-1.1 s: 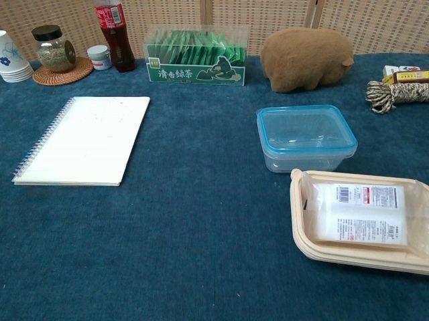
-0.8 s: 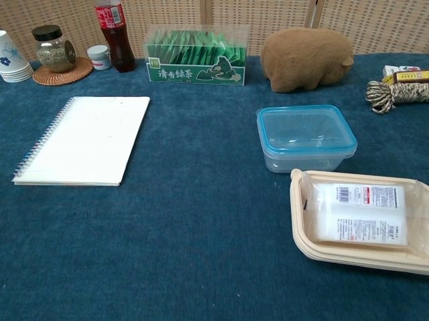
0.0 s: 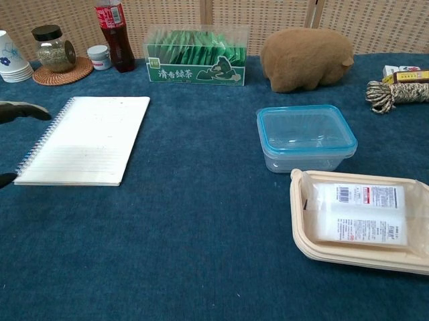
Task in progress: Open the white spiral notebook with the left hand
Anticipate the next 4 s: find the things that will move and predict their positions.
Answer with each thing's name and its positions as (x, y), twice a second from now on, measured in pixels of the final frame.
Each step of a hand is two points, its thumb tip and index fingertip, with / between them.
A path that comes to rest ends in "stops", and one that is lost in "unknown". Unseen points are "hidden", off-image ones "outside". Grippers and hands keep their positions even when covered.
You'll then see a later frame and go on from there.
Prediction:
white spiral notebook: (87, 140) (87, 140) (87, 140) (88, 139) (89, 137) (81, 129) (67, 130) (61, 136) (61, 136)
left robot hand: (16, 175)/(51, 118) (88, 184)/(119, 137) (108, 187)/(134, 141) (115, 187)/(139, 142) (110, 167)/(129, 118) (66, 144)/(70, 87) (26, 132)/(18, 70) outside outside

